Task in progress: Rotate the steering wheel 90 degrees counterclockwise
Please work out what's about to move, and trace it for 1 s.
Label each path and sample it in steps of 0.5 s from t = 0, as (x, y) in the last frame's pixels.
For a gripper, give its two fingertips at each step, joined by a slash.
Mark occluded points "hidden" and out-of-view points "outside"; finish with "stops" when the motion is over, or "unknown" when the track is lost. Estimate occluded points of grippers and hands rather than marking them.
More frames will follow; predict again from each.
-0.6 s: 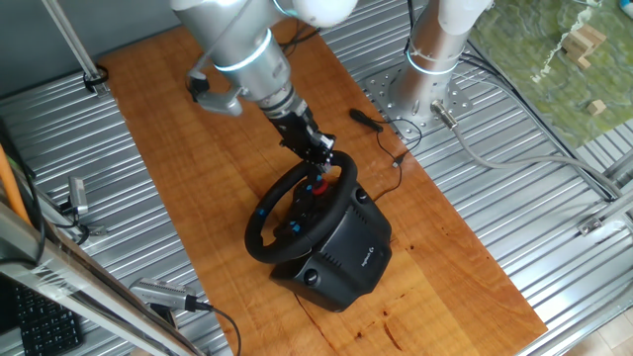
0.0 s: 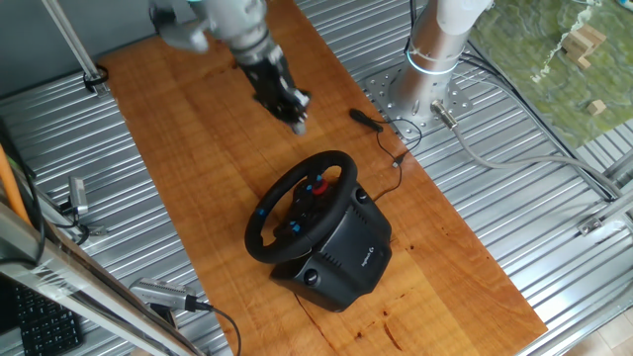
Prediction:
gripper: (301, 132)/(301, 132) (291, 103)/(291, 103) (293, 93)/(293, 93)

